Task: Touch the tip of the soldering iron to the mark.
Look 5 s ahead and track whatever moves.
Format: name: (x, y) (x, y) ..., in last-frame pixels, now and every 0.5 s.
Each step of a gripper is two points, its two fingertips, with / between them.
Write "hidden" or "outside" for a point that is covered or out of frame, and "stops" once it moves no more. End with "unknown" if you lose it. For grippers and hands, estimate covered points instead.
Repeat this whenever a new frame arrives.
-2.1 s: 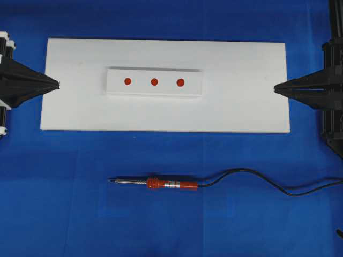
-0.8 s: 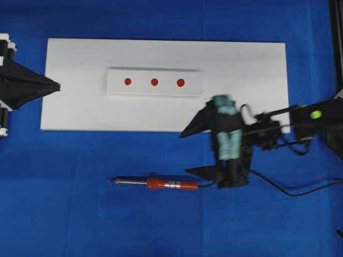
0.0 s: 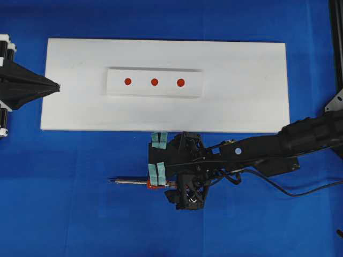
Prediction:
red-handled soldering iron: (155, 184) (155, 184) (157, 181) (159, 179) (159, 164) (159, 148) (167, 90) (171, 56) (176, 58) (185, 63) (186, 63)
robot's right gripper: (165, 197)/(169, 163) (162, 194)/(165, 170) (164, 187)/(165, 183) (170, 183)/(171, 178) (176, 173)/(177, 167) (174, 153)/(175, 148) (176, 89)/(176, 84) (179, 58)/(180, 53) (183, 61)/(183, 56) (200, 66)/(200, 62) (200, 67)/(200, 62)

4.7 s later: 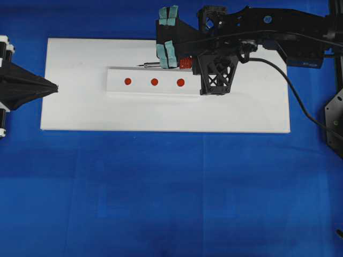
red-handled soldering iron: (186, 63) (186, 63) (178, 71) (173, 77) (171, 80) (172, 79) (172, 78) (172, 78) (172, 74) (174, 70) (183, 67)
robot's right gripper: (200, 66)/(200, 62) (200, 67)/(200, 62) (192, 74)/(193, 69) (181, 81)/(182, 77) (181, 83)/(182, 79) (182, 82)/(182, 77) (182, 81)/(182, 77) (182, 81)/(182, 77) (182, 81)/(182, 77) (184, 72)/(184, 67) (188, 60)/(189, 55)

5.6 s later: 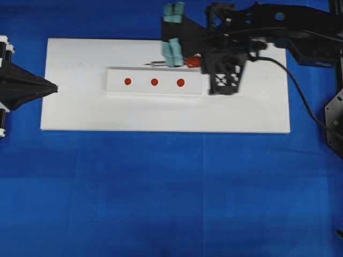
red-handled soldering iron: (195, 62) (203, 64) (211, 66) (203, 72) (201, 74) (199, 77) (197, 79) (197, 79) (197, 80) (198, 75) (201, 66)
robot's right gripper: (207, 66)/(207, 61) (224, 70)/(225, 65) (223, 70)/(224, 65) (213, 77)/(213, 72) (206, 82)/(207, 77) (206, 83)/(207, 79) (206, 83)/(207, 79) (206, 83)/(207, 79) (206, 84)/(206, 79) (206, 78)/(207, 74) (211, 60)/(212, 55)

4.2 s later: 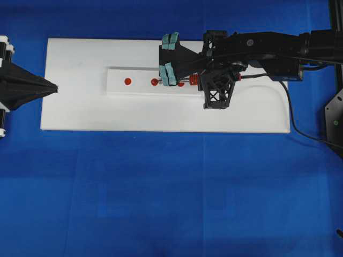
red-handled soldering iron: (197, 80) (200, 71) (202, 62) (210, 60) (222, 64) (233, 68) (228, 78) (226, 81) stops
robot's right gripper: (205, 84)/(206, 79) (208, 69)/(208, 64) (211, 60)/(212, 55) (233, 66)/(234, 61) (242, 68)/(243, 63) (244, 72)/(245, 67) (238, 82)/(238, 78) (235, 86)/(236, 82) stops

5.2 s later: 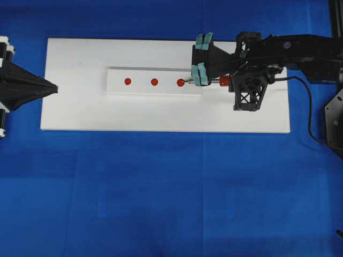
red-handled soldering iron: (227, 81) (230, 73) (232, 65) (238, 88) (238, 139) (228, 158) (187, 158) (166, 164) (153, 172) (145, 182) (145, 185)
robot's left gripper: (56, 85)/(56, 89) (56, 85)/(56, 89) (56, 85)/(56, 89) (56, 85)/(56, 89) (55, 85)/(55, 88) (55, 85)/(55, 88) (55, 85)/(54, 88) (52, 90)/(51, 93) stops
robot's right gripper: (236, 86)/(237, 81) (242, 66)/(243, 61) (244, 61)/(245, 56) (245, 91)/(246, 86) (249, 145)/(250, 139) (246, 164)/(248, 159) (202, 162)/(203, 157) (163, 165)/(164, 160) (159, 168)/(160, 163) (151, 185)/(152, 180) (151, 190)/(152, 186)

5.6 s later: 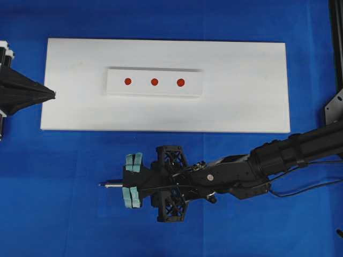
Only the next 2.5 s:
robot's right gripper: (152, 193)/(154, 181) (155, 203)/(159, 169) (158, 195)/(164, 159) (168, 187)/(175, 147) (162, 128)/(169, 90) (173, 106)/(181, 67)

